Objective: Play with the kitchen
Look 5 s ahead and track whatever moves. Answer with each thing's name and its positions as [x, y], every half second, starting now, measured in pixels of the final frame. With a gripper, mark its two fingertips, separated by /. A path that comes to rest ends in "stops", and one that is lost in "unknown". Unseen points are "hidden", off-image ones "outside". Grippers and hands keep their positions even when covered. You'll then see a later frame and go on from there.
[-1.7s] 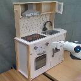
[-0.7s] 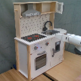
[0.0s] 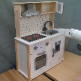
white robot gripper: [59, 30]/[62, 32] [61, 27]/[64, 29] [63, 24]/[65, 26] [65, 21]/[67, 24] [67, 18]/[69, 21] [72, 12]/[73, 15] [76, 7]/[77, 11] outside outside [78, 5]/[77, 9] [76, 5]/[75, 10]

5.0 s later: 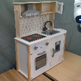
white toy microwave door: [60, 8] [60, 8] [60, 8] [60, 8] [60, 8] [60, 8] [60, 8] [60, 8] [60, 8] [59, 8] [56, 8]
white robot gripper: [76, 5]/[75, 10] [74, 5]/[73, 10] [75, 6]/[73, 11] [75, 7]/[73, 11] [74, 7]/[72, 12] [73, 7]/[72, 11] [73, 6]/[72, 11] [71, 6]/[69, 11] [68, 5]/[67, 10] [64, 5]/[63, 10] [58, 5]/[58, 10]

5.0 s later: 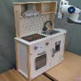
white toy microwave door: [56, 8] [54, 8] [52, 8] [51, 8] [49, 7] stops
white robot gripper: [58, 5]/[58, 10] [55, 5]/[55, 10] [52, 5]/[52, 10] [49, 6]/[49, 11] [46, 6]/[46, 11] [44, 7]/[45, 12] [44, 7]/[45, 12] [45, 7]/[46, 12] [45, 7]/[46, 12] [46, 9]/[47, 13] [47, 11]/[48, 16]

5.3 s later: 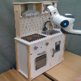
white robot gripper: [48, 14]/[49, 18] [48, 19]/[50, 24] [47, 26]/[49, 30] [45, 35]/[49, 39] [44, 43]/[48, 46] [43, 45]/[46, 48] [41, 46]/[45, 49] [40, 46]/[43, 49] [38, 46]/[41, 49] [37, 47]/[40, 49] [36, 48]/[38, 50]

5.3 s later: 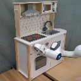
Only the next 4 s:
white robot gripper: [35, 48]/[37, 50] [35, 48]/[37, 49] [35, 48]/[38, 49] [34, 48]/[38, 48] [34, 49]/[38, 48] [34, 49]/[38, 47] [34, 49]/[38, 47] [35, 50]/[38, 48] [35, 51]/[40, 50]

